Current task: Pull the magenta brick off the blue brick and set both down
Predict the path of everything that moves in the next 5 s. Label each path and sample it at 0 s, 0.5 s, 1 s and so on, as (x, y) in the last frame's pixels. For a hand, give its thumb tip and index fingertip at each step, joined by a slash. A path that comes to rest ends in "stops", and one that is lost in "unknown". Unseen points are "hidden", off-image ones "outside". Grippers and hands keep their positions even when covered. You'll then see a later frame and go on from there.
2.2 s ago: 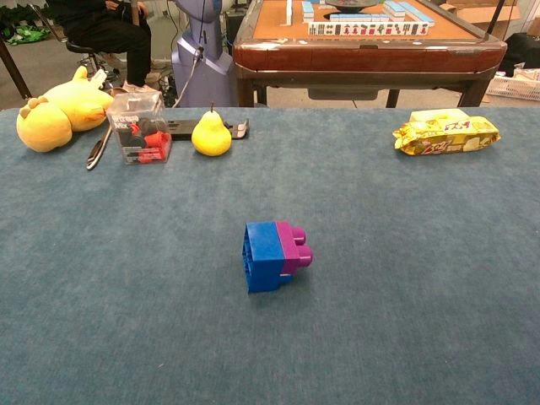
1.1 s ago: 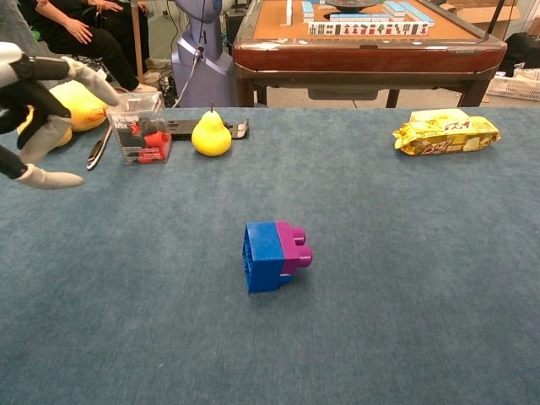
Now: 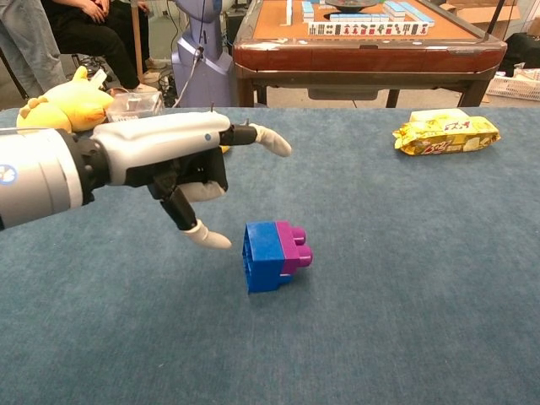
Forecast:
left robot hand: (229, 245)/(289, 154) (256, 253)/(315, 177) (277, 260)/(312, 193) (287, 263)/(300, 204) (278, 263)/(288, 208) (272, 266)/(281, 212) (272, 268)/(280, 214) (266, 270)/(270, 222) (259, 271)/(266, 222) stops

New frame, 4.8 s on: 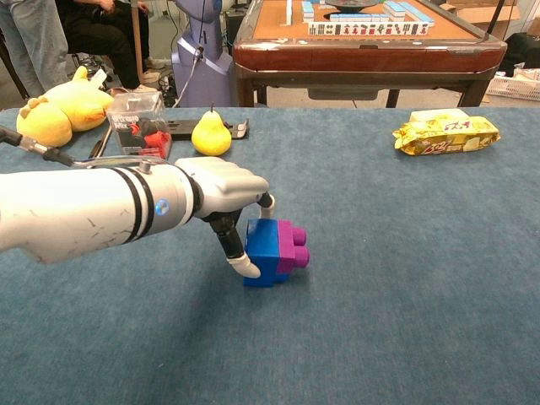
blue brick: (265, 252) (265, 252) (267, 250) (267, 244) (266, 221) (271, 205) (273, 179) (274, 162) (274, 149) (278, 142) (281, 143)
magenta brick: (291, 247) (292, 247) (293, 250) (293, 240) (291, 218) (296, 197) (297, 166) (297, 147) (295, 132) (301, 126) (305, 129)
left robot hand: (257, 275)/(264, 224) (261, 275)/(263, 224) (256, 273)/(266, 221) (257, 267)/(264, 213) (255, 244)/(262, 190) (264, 226)/(262, 175) (270, 198)/(260, 153) (274, 181)/(258, 137) (276, 166)/(255, 124) (280, 161)/(259, 117) (281, 164)/(264, 118)
right robot hand: outside outside outside outside outside (505, 144)/(472, 75) (446, 148)/(416, 83) (394, 146)/(367, 82) (364, 141)/(342, 79) (344, 139)/(326, 79) (325, 143)/(308, 83)

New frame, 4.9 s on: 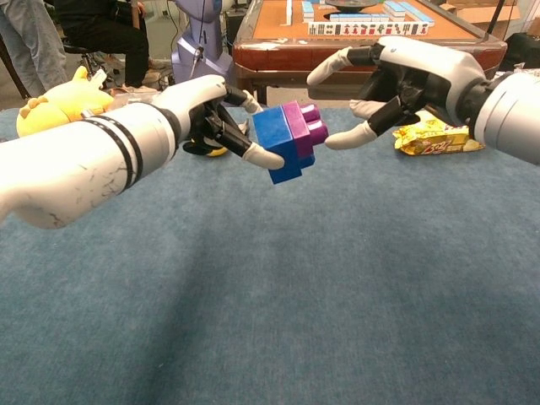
blue brick: (281, 143) (282, 143) (281, 145) (284, 145) (285, 148) (283, 149) (283, 149) (283, 149) (280, 155) (267, 168) (246, 197)
magenta brick: (305, 128) (305, 131) (304, 130) (308, 130) (309, 134) (307, 136) (306, 135) (309, 135) (321, 137) (341, 145) (361, 175)
left robot hand: (282, 164)/(263, 118) (280, 165)/(265, 118) (281, 165)/(262, 121) (284, 165)/(266, 120) (284, 168)/(267, 122) (283, 169)/(265, 123) (284, 169)/(266, 123) (283, 168)/(265, 123) (278, 173)/(260, 129) (264, 186)/(249, 142) (240, 218)/(234, 170)
right robot hand: (327, 143)/(310, 82) (317, 146)/(301, 85) (313, 150)/(297, 90) (307, 152)/(293, 95) (304, 154)/(291, 105) (300, 155)/(290, 109) (300, 154)/(289, 108) (301, 154)/(291, 108) (313, 157)/(303, 110) (335, 166)/(321, 118) (358, 197)/(342, 152)

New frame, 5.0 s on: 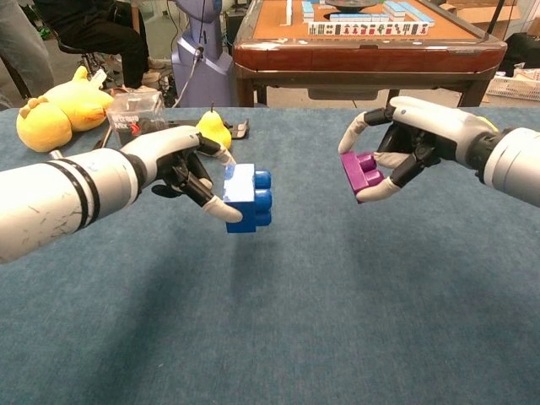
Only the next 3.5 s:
blue brick: (246, 197) (246, 216) (249, 228) (250, 245) stops
magenta brick: (361, 175) (363, 202) (361, 226) stops
left robot hand: (240, 218)/(234, 170) (237, 236)/(235, 186) (240, 248)/(240, 197) (240, 265)/(245, 212) (216, 254)/(231, 177) (143, 214)/(170, 128) outside outside
right robot hand: (358, 197)/(342, 152) (363, 224)/(341, 181) (366, 219)/(337, 138) (375, 202)/(346, 116) (407, 185)/(377, 94) (504, 172)/(462, 78) outside outside

